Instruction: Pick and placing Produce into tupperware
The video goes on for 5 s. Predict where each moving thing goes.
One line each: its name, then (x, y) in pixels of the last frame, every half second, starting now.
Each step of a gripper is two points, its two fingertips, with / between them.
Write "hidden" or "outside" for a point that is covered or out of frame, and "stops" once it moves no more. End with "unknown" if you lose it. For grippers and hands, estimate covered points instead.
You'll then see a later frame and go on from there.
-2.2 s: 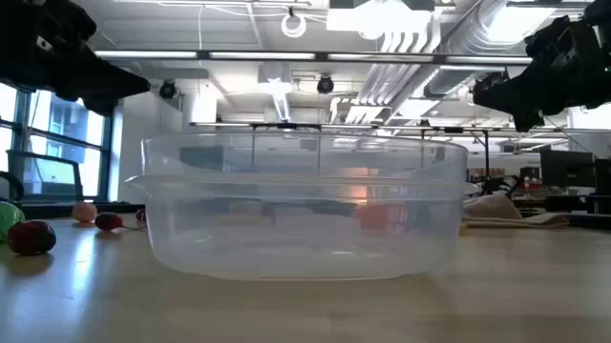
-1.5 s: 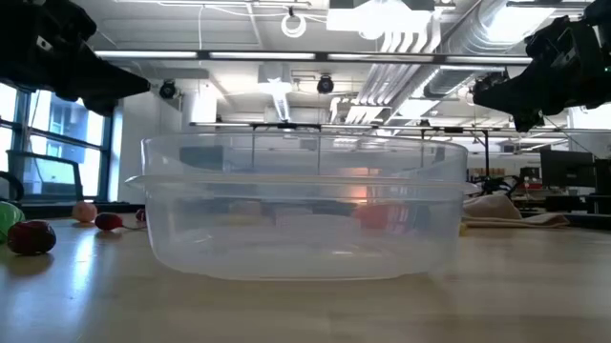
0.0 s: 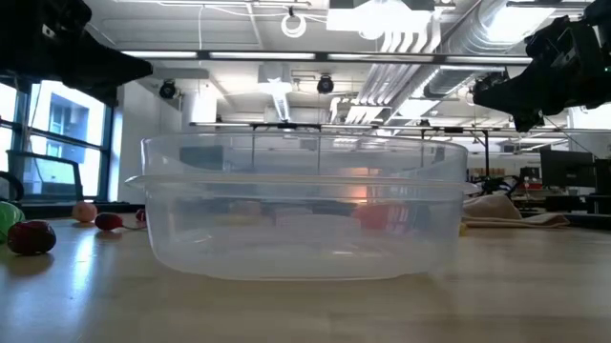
clear plastic tupperware: (304, 206) (304, 206) (304, 206) (304, 206) (304, 206) (304, 206) (304, 206) (314, 206) (324, 206) (319, 207) (318, 207)
robot's left gripper: (156, 57)/(155, 56) (156, 56)/(155, 55) (157, 57)/(156, 55) (147, 8)/(145, 6) (127, 8)/(125, 6) (128, 22)/(126, 20) (128, 26)/(125, 23) (128, 25)/(125, 23) (128, 27)/(125, 25) stops
robot's right gripper: (473, 101)/(473, 101) (472, 96)/(472, 96) (470, 72)/(470, 73) outside (444, 21)/(444, 22) (391, 40)/(391, 40) (345, 145)/(345, 145) (318, 230)/(317, 230) (303, 221)/(303, 220) (299, 216)/(299, 216) (298, 189)/(298, 189)

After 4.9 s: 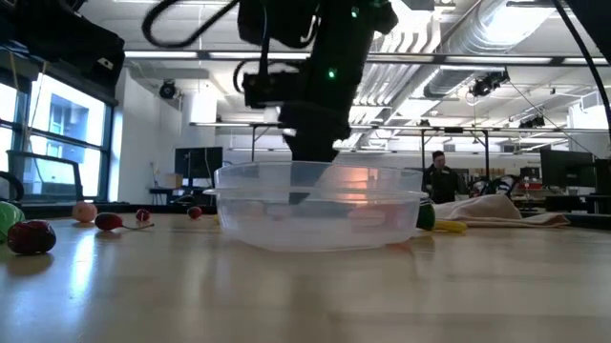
robot's right gripper: (296, 201)/(296, 201) (339, 141)/(339, 141) (406, 127)/(406, 125) (432, 137)/(431, 138) (417, 133)/(414, 138) (403, 161)/(402, 165) (399, 195)/(398, 195) (398, 207)/(396, 208) (395, 233)/(393, 230) (389, 230)/(386, 227) (390, 230)/(389, 228)

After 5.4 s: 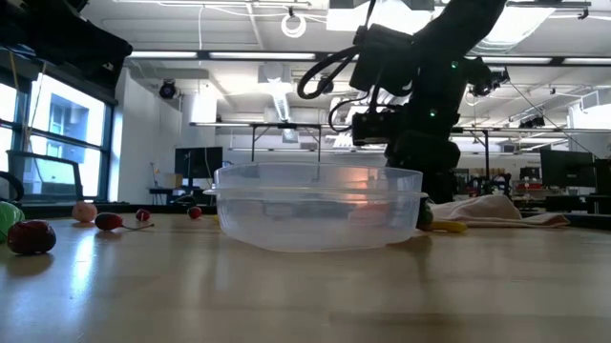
orange toy carrot: (391, 215) (391, 186) (368, 124) (320, 107) (311, 183) (314, 201) (313, 208) stops
robot's right gripper: (391, 230)/(390, 228) (393, 200)/(392, 201) (366, 118)/(363, 130) (315, 118)/(312, 128) (314, 191)/(311, 196) (316, 212)/(313, 214) (313, 210)/(311, 214) (314, 209)/(311, 214) (312, 182)/(311, 190) (320, 133)/(323, 140) (381, 121)/(392, 127)

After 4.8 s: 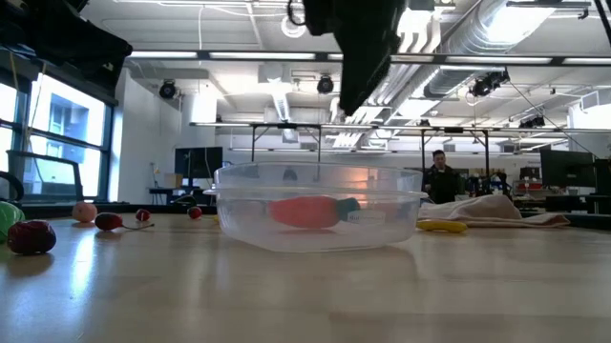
yellow toy banana: (441, 226) (441, 226) (441, 226) (441, 226) (441, 226) (441, 226) (441, 226) (442, 226) (442, 226) (406, 175) (353, 129)
robot's right gripper: (344, 110)/(350, 117) (427, 157)/(441, 164) (428, 186)/(442, 195) (429, 212)/(441, 218) (431, 223)/(442, 226) (433, 232)/(442, 232) (436, 233)/(442, 233) (438, 233)/(441, 233) (438, 233)/(440, 233) (408, 185)/(410, 185) (331, 66)/(331, 70)

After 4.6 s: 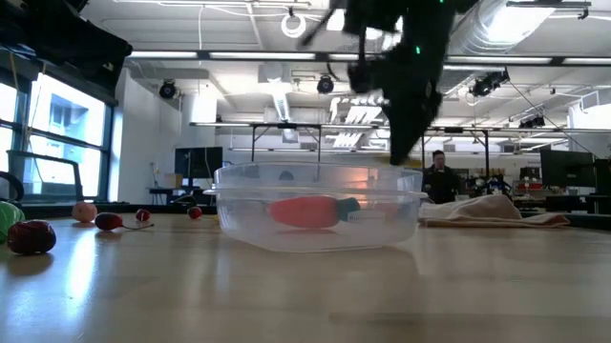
yellow toy banana: (397, 162) (342, 121) (322, 157) (324, 202) (323, 212) (320, 219) stops
robot's right gripper: (395, 166)/(397, 167) (321, 59)/(322, 62) (322, 181)/(321, 182) (324, 211)/(323, 211) (323, 210)/(322, 210) (321, 210)/(319, 209) (302, 154)/(305, 156) (317, 68)/(326, 71) (352, 150)/(363, 152) (371, 173)/(382, 174) (392, 176)/(403, 176)

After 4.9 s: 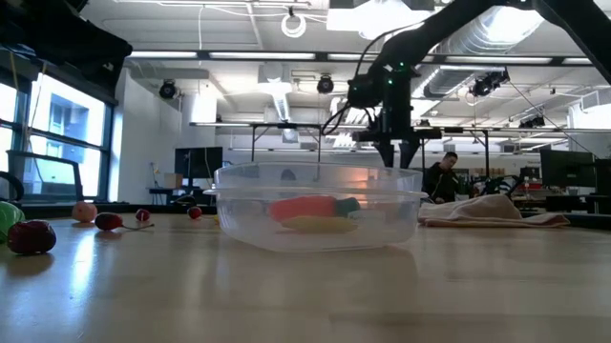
robot's right gripper: (391, 176)/(401, 176) (382, 175)/(393, 176) (370, 183)/(381, 183) (377, 186)/(391, 186) (379, 201)/(399, 202) (374, 202)/(399, 203) (372, 206)/(402, 207) (370, 209)/(401, 210) (369, 211)/(399, 212) stops

